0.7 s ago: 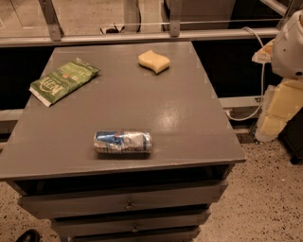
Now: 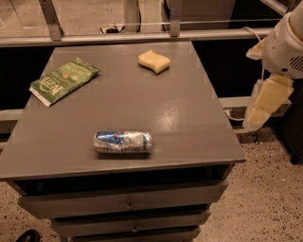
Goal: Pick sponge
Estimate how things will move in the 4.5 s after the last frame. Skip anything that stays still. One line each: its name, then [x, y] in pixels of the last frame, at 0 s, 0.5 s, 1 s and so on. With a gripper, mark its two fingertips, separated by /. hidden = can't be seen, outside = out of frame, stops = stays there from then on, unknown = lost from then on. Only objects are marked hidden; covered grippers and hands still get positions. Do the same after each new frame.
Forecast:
yellow sponge: [154, 61] [154, 61] [154, 61] [154, 61] [154, 61] [154, 61] [154, 61] [153, 61] [155, 59] [155, 51]
robot gripper: [248, 128]/[247, 55] [215, 100]/[225, 45] [196, 84]/[210, 38] [183, 77]/[200, 35] [169, 74]/[190, 36] [155, 74]/[178, 39] [144, 75]/[167, 46] [147, 71]/[164, 53] [151, 68]/[164, 54] [154, 61]/[165, 46]

